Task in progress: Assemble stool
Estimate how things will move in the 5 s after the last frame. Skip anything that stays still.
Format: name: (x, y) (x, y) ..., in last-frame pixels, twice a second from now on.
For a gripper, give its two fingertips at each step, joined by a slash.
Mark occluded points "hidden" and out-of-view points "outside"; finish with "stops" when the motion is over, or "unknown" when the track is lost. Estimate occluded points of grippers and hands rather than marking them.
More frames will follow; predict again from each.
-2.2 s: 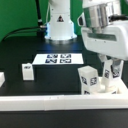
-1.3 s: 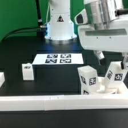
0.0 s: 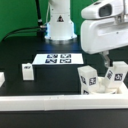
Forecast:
white stool leg: (115, 76) (115, 76) (115, 76) (115, 76) (114, 76) (111, 76) (110, 76) (108, 77) stops
white stool leg: (88, 79) (88, 79) (88, 79) (88, 78) (86, 77) (85, 76) (86, 77) (87, 79) (88, 79) stops
gripper: (112, 66)/outside (116, 68)/(124, 61) (118, 76)/(115, 68) (116, 74)/(117, 70) (108, 74)/(117, 71) (105, 72)/(118, 71) (105, 70)/(118, 73) (106, 70)/(114, 74) (112, 71)/(111, 76) (114, 70)/(113, 78) (114, 60)/outside

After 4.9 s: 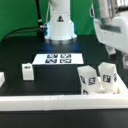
white stool leg: (108, 77) (108, 77) (108, 77) (108, 77) (108, 77) (108, 77) (108, 77) (109, 76) (110, 76) (110, 77) (115, 79)
white stool leg: (88, 79) (88, 79) (88, 79) (88, 79) (88, 79) (87, 79) (87, 78) (86, 78) stops
gripper: (114, 61)/(126, 66) (110, 62)/outside (105, 62)/outside (104, 64)/(127, 59) (106, 71)/(120, 64) (105, 78)/(119, 71) (107, 76)/(116, 73) (104, 76)/(117, 75) (101, 76)/(114, 77) (104, 75)/(113, 78) (113, 74)/(113, 79)

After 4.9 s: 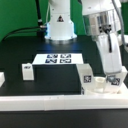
white stool leg: (115, 79) (114, 79) (114, 79) (114, 79) (114, 79) (114, 79) (114, 79) (114, 79) (113, 80) (107, 81) (99, 81)
white stool leg: (86, 77) (86, 78) (86, 78) (86, 78) (86, 78) (86, 78) (86, 78) (86, 78) (86, 77) (85, 74) (88, 72)
gripper: (110, 75)/(112, 80) (114, 73)/(114, 81) (111, 62)/outside (107, 64)/outside (105, 67)/outside (108, 69)/(127, 63) (111, 70)/(118, 62) (109, 78)/(117, 70) (108, 76)/(115, 72) (99, 77)/(112, 75) (94, 76)/(107, 77)

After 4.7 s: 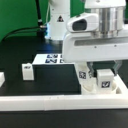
white stool leg: (105, 82) (95, 80) (86, 79) stops
white stool leg: (84, 73) (90, 71) (96, 69) stops
gripper: (96, 76)/(110, 76) (92, 74)/(104, 77) (89, 71)/(95, 77) (87, 70)/(97, 80) (77, 56)/(89, 63) (77, 57)/(90, 64) (54, 53)/(71, 56) (51, 56)/(73, 57) (32, 62)/(54, 60) (27, 63)/(49, 61) (17, 65)/(38, 62)

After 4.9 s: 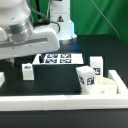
white stool leg: (28, 72) (28, 72) (28, 72) (28, 72) (28, 72) (28, 72) (29, 72) (29, 70) (31, 58) (36, 49) (43, 41)
gripper: (18, 65)/(39, 62) (20, 65)/(40, 63) (17, 72)/(36, 70) (17, 70)/(36, 68) (17, 71)/(36, 70) (17, 71)/(35, 70) (21, 71)/(31, 70) (23, 67)/(33, 66) (24, 56)/(35, 55) (31, 39)/(43, 38) (26, 36)/(39, 35)

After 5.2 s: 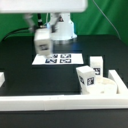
white stool leg: (43, 43) (83, 39) (96, 41) (107, 45) (121, 53) (115, 60) (113, 68) (114, 71) (116, 74) (115, 75) (115, 76)
gripper: (37, 32)/(50, 32) (75, 26)/(89, 25) (90, 27)/(104, 27) (101, 32)/(114, 33) (117, 40)/outside (109, 48)/(120, 48) (108, 55)/(119, 55) (109, 59)/(120, 59) (111, 62)/(122, 63) (111, 62)/(123, 63) (106, 62)/(127, 63)

